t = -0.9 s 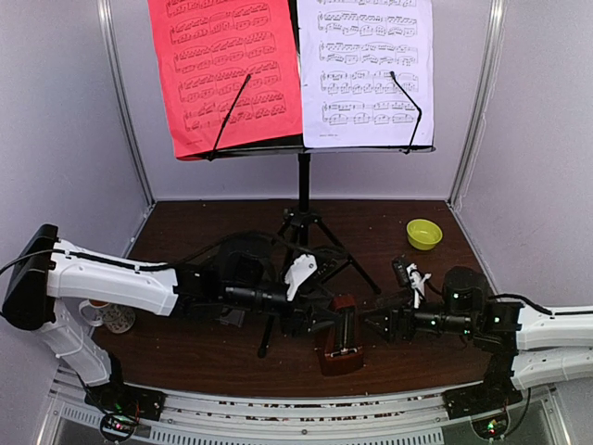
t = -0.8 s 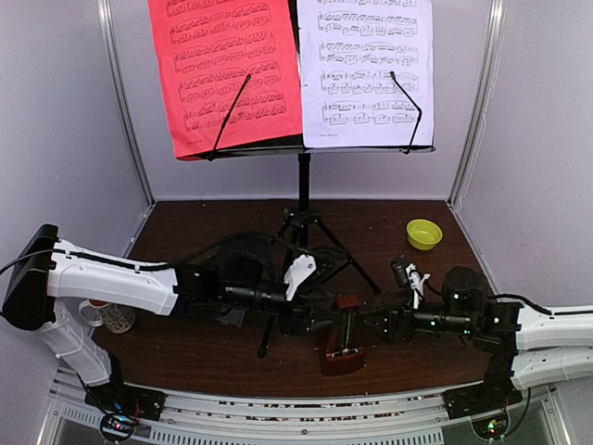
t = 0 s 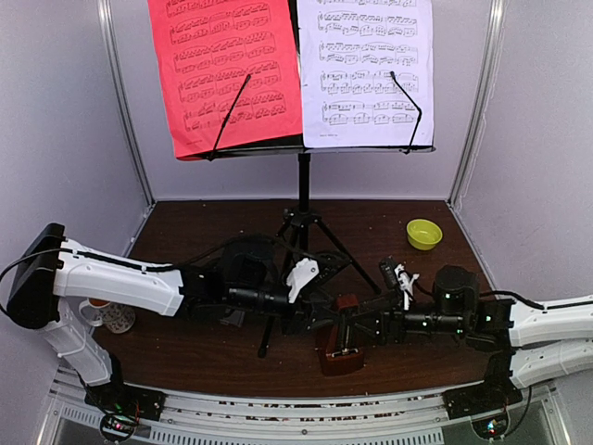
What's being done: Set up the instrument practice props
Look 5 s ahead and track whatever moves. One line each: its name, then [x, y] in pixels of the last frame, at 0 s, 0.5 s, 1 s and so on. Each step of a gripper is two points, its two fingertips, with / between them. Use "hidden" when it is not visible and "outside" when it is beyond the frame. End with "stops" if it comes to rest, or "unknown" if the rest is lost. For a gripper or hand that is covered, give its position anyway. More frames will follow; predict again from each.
metronome pendulum rod: [346, 330] [350, 330] [331, 334] [350, 331] [347, 332] [360, 332] [362, 341] [315, 347] [333, 341] [363, 337] [336, 336]
robot's left gripper: [334, 302]/[339, 319] [334, 302]/[339, 319] [333, 301]/[338, 318] [332, 301]/[338, 319] [331, 299]/[337, 317] [325, 297]/[332, 316] [296, 293]/[305, 310] [229, 258]/[243, 267] [183, 228]/[206, 233] [165, 242]/[197, 240] [161, 274]/[194, 268]
robot's right gripper: [349, 322]/[361, 308] [355, 317]/[363, 308] [357, 322]/[369, 308] [352, 331]/[368, 312] [344, 327]/[368, 308] [360, 315]/[389, 300] [392, 315]/[423, 305] [419, 270]/[450, 268] [410, 225]/[440, 225] [404, 240]/[429, 241] [404, 268]/[426, 271]

